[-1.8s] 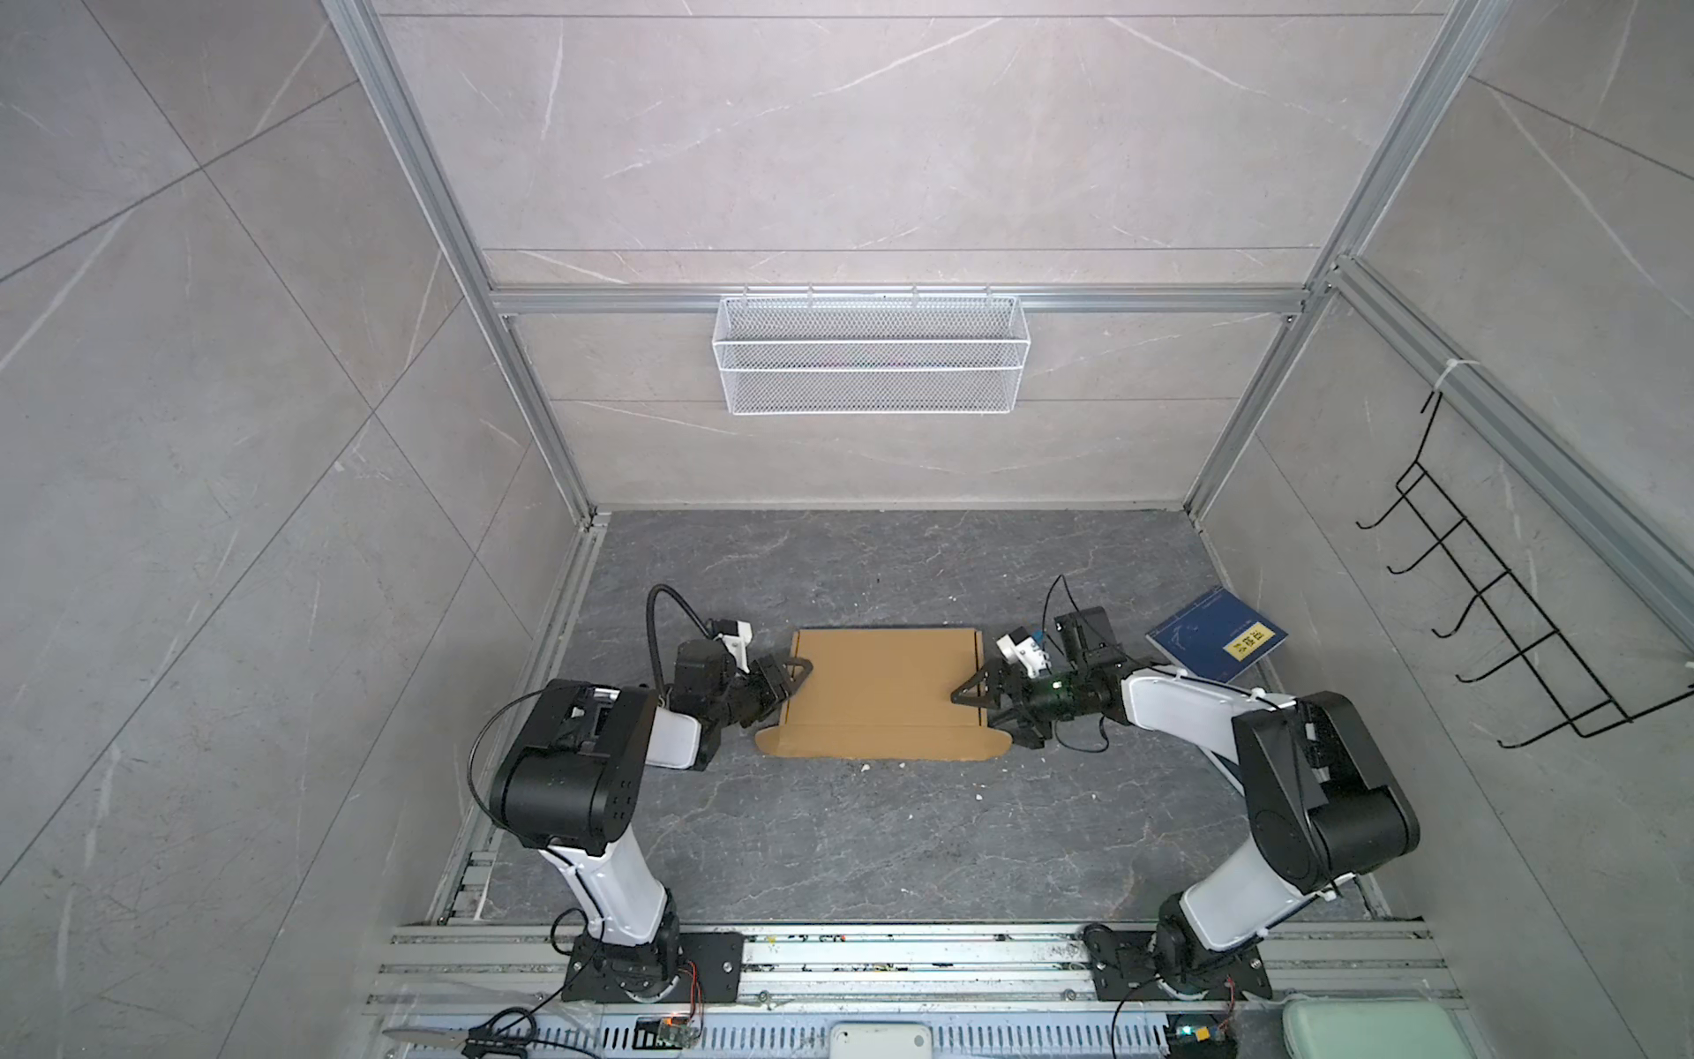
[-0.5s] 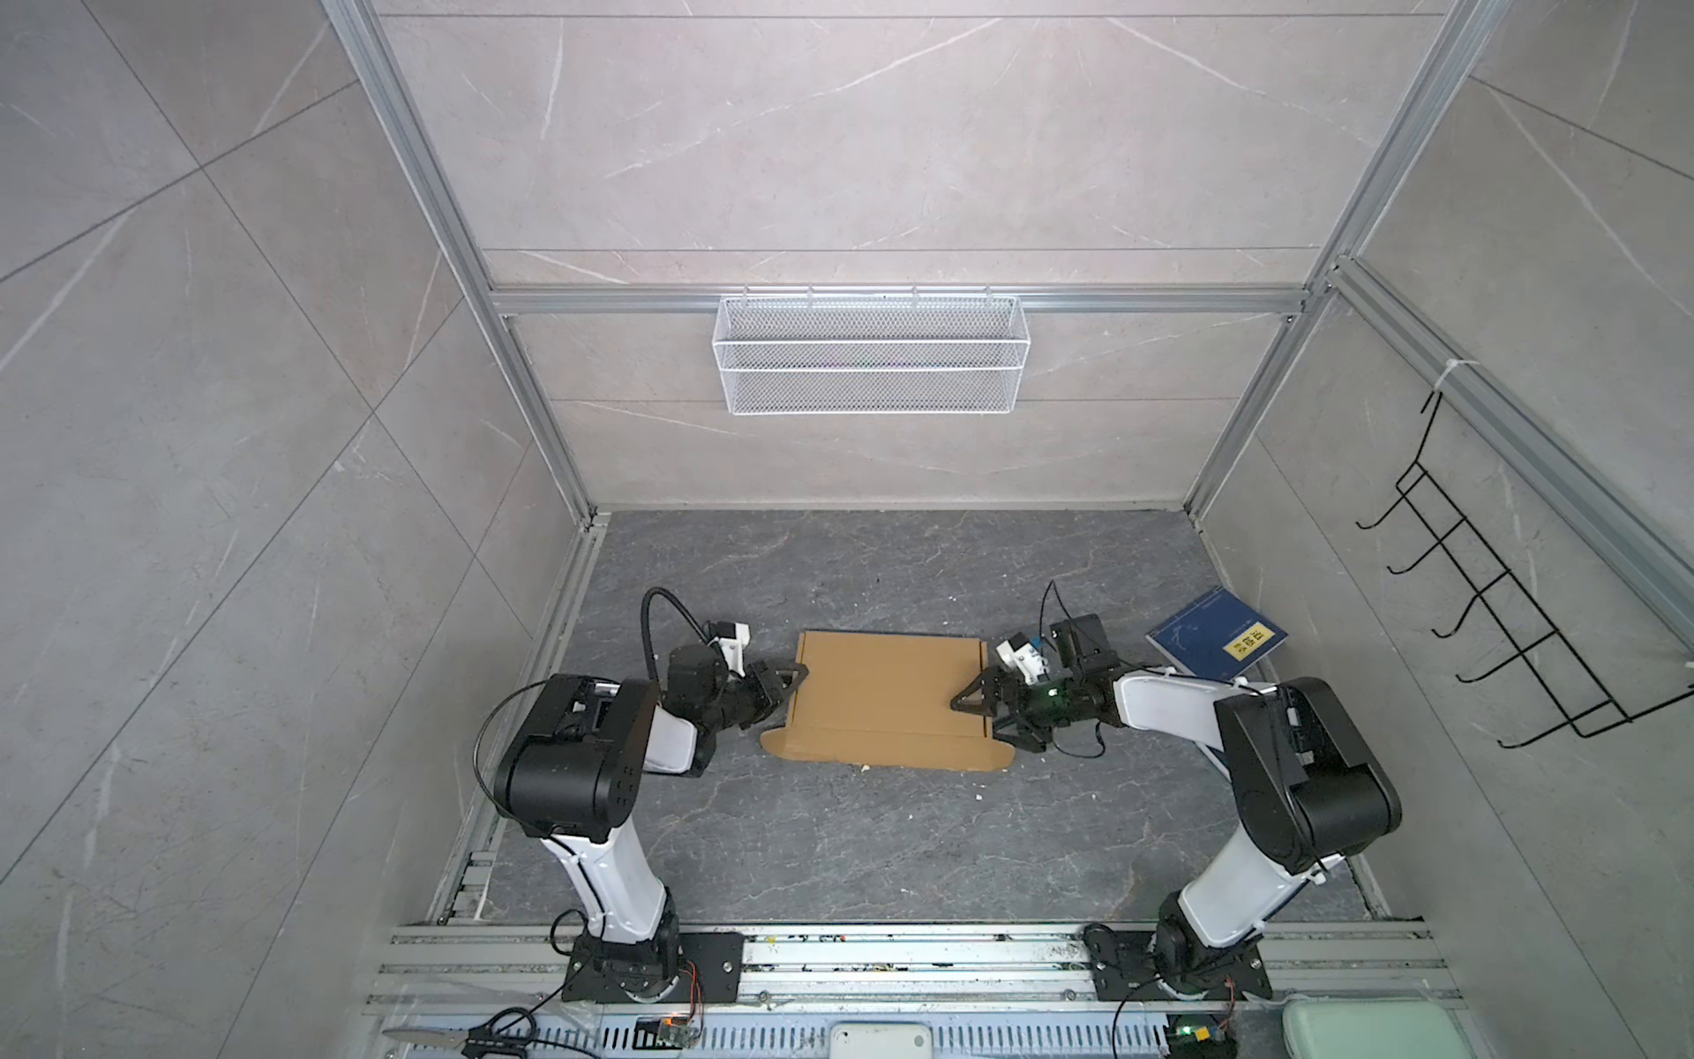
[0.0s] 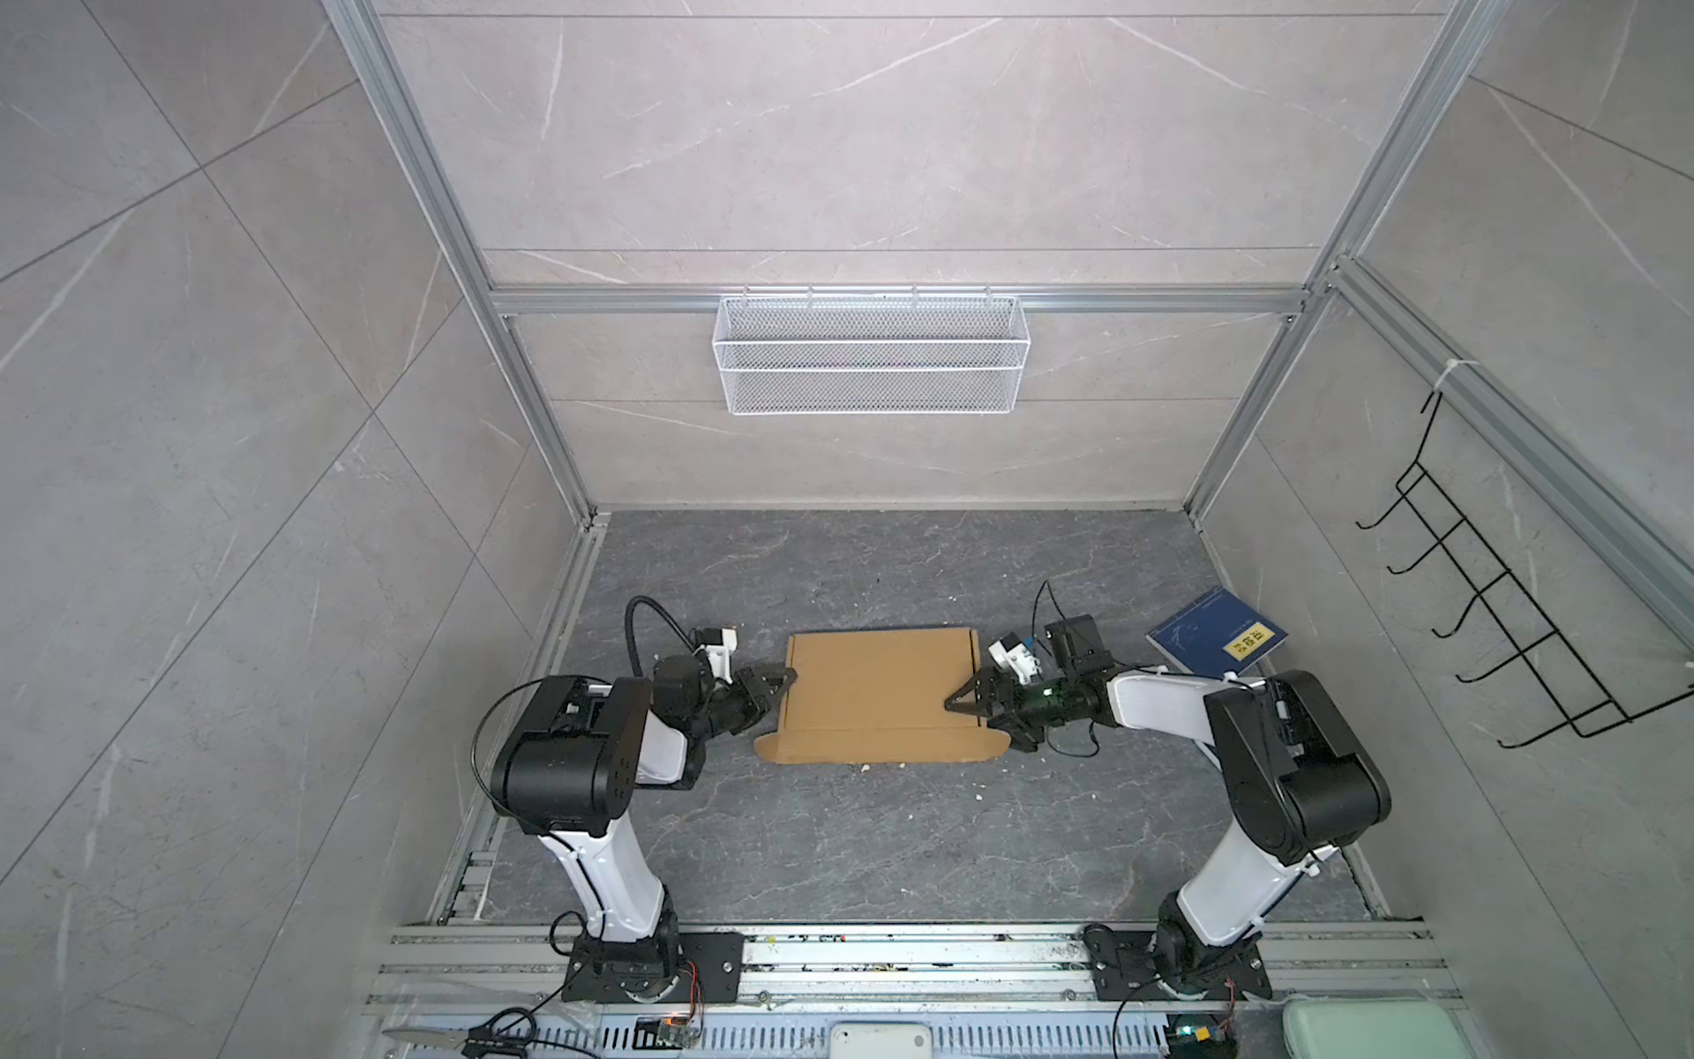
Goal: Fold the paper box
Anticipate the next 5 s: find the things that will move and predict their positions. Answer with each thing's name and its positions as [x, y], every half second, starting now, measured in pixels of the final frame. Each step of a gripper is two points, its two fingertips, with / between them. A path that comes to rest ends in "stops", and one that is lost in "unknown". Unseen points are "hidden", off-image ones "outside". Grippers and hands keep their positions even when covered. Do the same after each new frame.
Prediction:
brown cardboard box: [881, 696] [879, 699] [871, 699] [865, 688] [865, 683] [863, 680] [865, 680] [865, 676] [865, 672] [859, 673] [847, 678]
left gripper: [791, 683]/[797, 672] [789, 683]/[794, 672] [760, 688]/[760, 675] [733, 649]/[731, 625] [813, 688]/[826, 665] [876, 797]/[858, 778] [868, 773]/[844, 683] [869, 757]/[851, 676] [870, 740]/[858, 670] stops
right gripper: [945, 704]/[987, 725] [934, 702]/[979, 725] [932, 699]/[977, 723] [932, 686]/[971, 710] [932, 680]/[969, 704] [934, 675]/[971, 702] [940, 678]/[971, 723] [942, 672]/[972, 718] [944, 667]/[974, 714] [946, 663]/[966, 711] [948, 659]/[953, 710]

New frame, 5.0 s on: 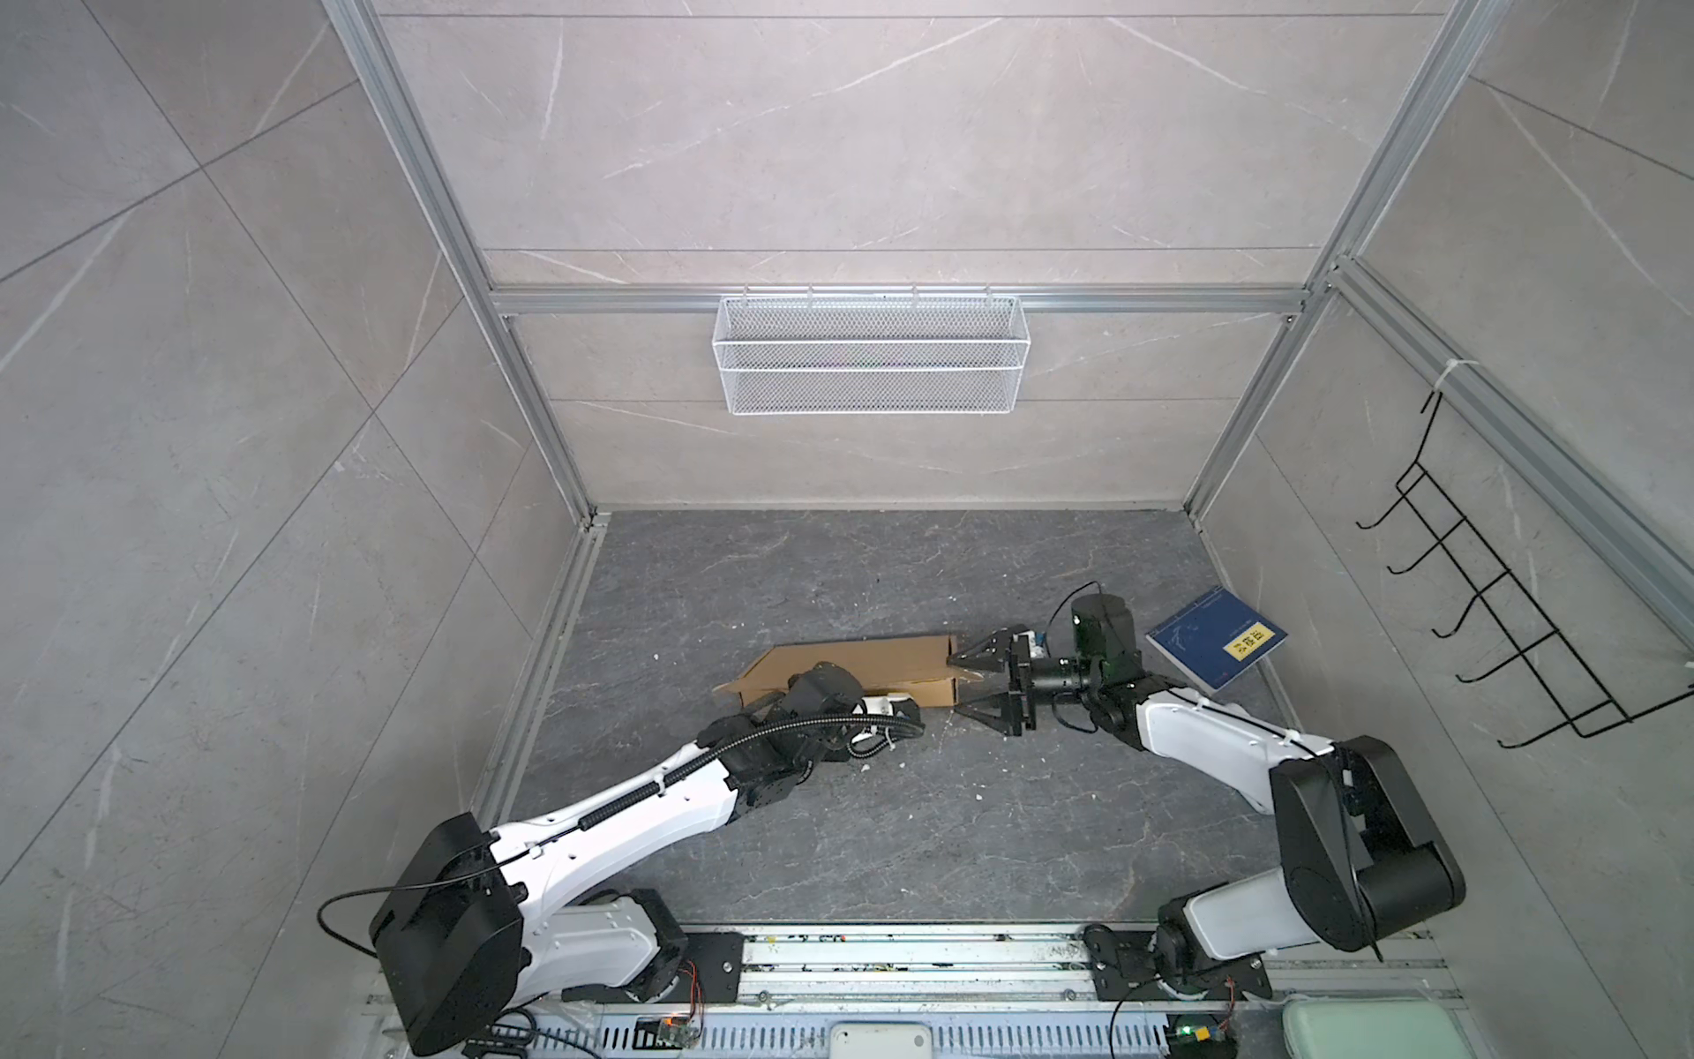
right gripper: [948, 659]/[953, 710] [990, 630]/[1000, 672] [980, 654]/[987, 685] [970, 679]/[974, 697] [961, 679]/[966, 692] [953, 663]/[960, 676] [950, 655]/[958, 668] [974, 648]/[982, 662] [978, 645]/[987, 659] [963, 639]/[974, 653] [958, 630]/[968, 644]

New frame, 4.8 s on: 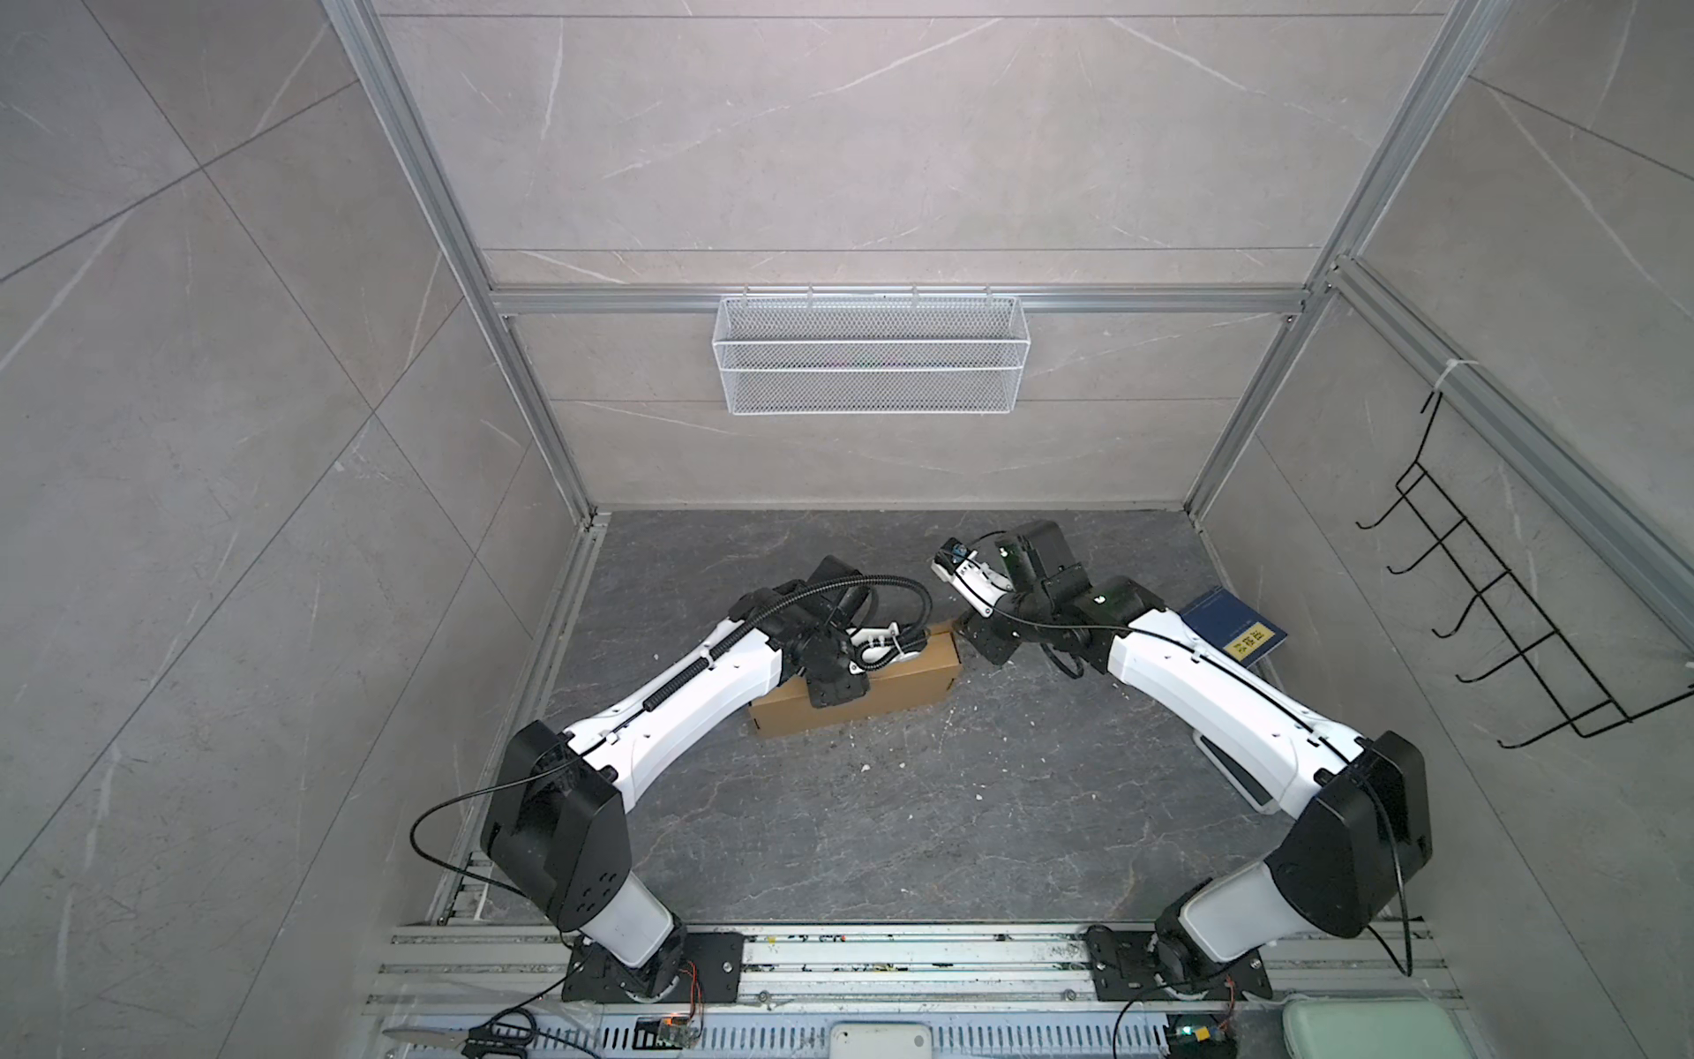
left gripper: [858, 699]/[844, 633] [858, 699]/[844, 633] [858, 699]/[844, 633] [858, 698]/[844, 632] [858, 695]/[844, 630] [858, 691]/[844, 627] [857, 692]/[843, 628] [852, 695]/[834, 631] [839, 692]/[814, 635] [791, 690]/[768, 649] [725, 710]/[728, 670]

